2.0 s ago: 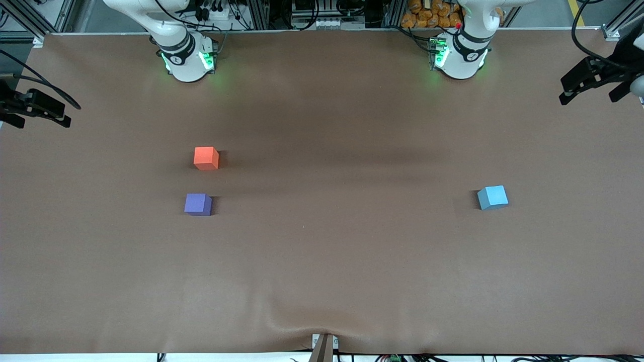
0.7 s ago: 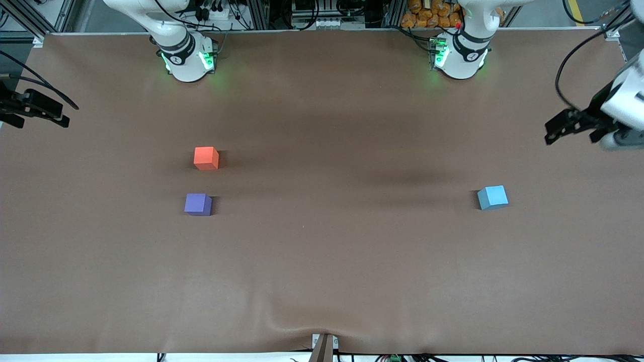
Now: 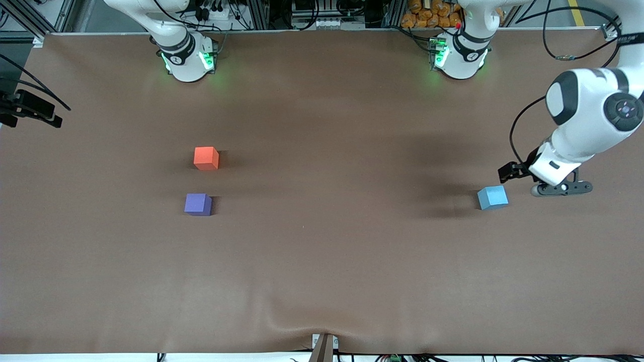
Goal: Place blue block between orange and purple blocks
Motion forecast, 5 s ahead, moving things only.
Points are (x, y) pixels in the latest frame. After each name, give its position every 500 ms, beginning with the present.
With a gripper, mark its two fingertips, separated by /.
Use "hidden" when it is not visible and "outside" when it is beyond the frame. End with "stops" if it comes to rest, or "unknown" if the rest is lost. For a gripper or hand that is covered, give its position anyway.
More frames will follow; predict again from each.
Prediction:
light blue block: (493, 197) (493, 197) (493, 197) (493, 197) (477, 194) (427, 186) (378, 178) hidden (289, 170) stops
robot's left gripper: (503, 181)/(534, 179) (489, 192)/(517, 192) (486, 195)/(512, 195) (484, 196)/(510, 196) (487, 199)/(503, 198) (469, 198)/(486, 200) (379, 173)/(394, 180) (311, 154)/(325, 161) (285, 161)/(299, 166) (275, 162)/(299, 168) (312, 167)/(347, 168)
robot's right gripper: (18, 124)/(60, 124) (19, 124)/(60, 124) (19, 124)/(60, 125) (20, 124)/(62, 125) (20, 125)/(61, 125) (21, 125)/(62, 125) (20, 125)/(62, 125) (21, 125)/(61, 125) (21, 125)/(62, 125) (23, 127)/(63, 127) (54, 148)/(90, 148)

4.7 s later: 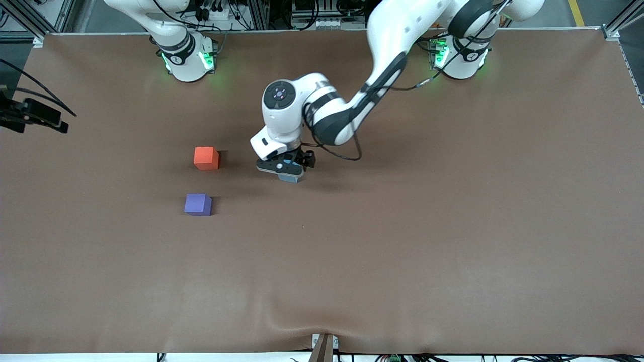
light blue block: (289, 170) (289, 170) (289, 170) (289, 170) (289, 170) (289, 170) (289, 170) (286, 170) (280, 171) (224, 166) (209, 172)
robot's left gripper: (275, 162)/(303, 167) (350, 168)/(388, 165) (465, 151)/(509, 146) (514, 138)/(559, 131) (544, 138)/(586, 134) (548, 137)/(590, 133) (547, 140)/(589, 135) (546, 140)/(588, 136) (544, 139)/(586, 136) stops
robot's right gripper: (26, 129)/(66, 129) (68, 155)/(104, 154) (120, 157)/(154, 156) (225, 153)/(257, 155) (261, 157)/(289, 160) (274, 163)/(300, 167) (278, 164)/(303, 168) (281, 166)/(301, 168) (274, 162)/(288, 165) (212, 161)/(228, 161) (188, 170)/(203, 169)

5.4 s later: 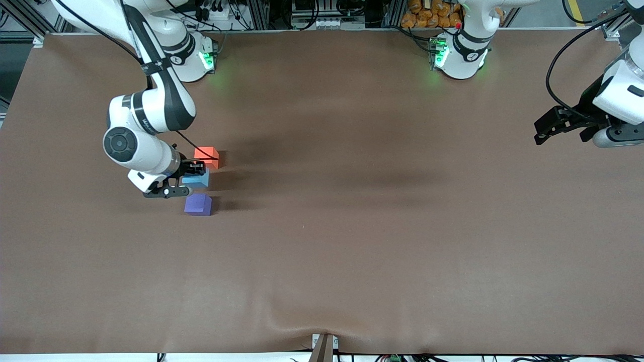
robot's left gripper: (540, 141)/(581, 137) (539, 141)/(581, 138) (540, 141)/(581, 138) (533, 141)/(574, 138) (532, 141)/(574, 138) (516, 138)/(558, 138) (522, 139)/(563, 138) (522, 137)/(564, 136) (525, 135)/(567, 134) (524, 135)/(566, 133) (515, 133)/(558, 133)
robot's right gripper: (186, 173)/(201, 172) (186, 174)/(201, 173) (189, 175)/(203, 175) (192, 177)/(206, 177) (194, 178)/(208, 177) (186, 171)/(213, 172) (155, 172)/(187, 172) (76, 165)/(111, 169) (59, 143)/(98, 146) (57, 133)/(97, 134) (45, 129)/(88, 130)

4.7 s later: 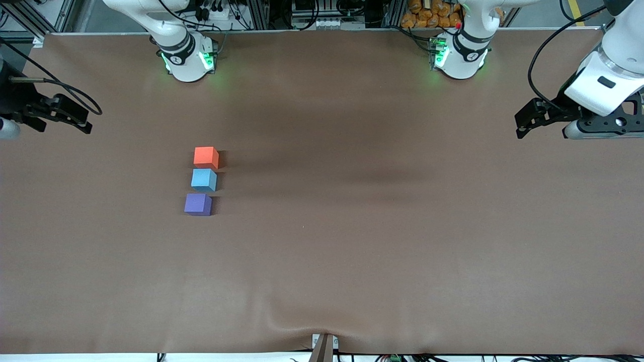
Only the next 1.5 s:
robot's left gripper: (521, 134)/(564, 134) (514, 133)/(557, 133) (522, 128)/(565, 128) (529, 110)/(574, 110)

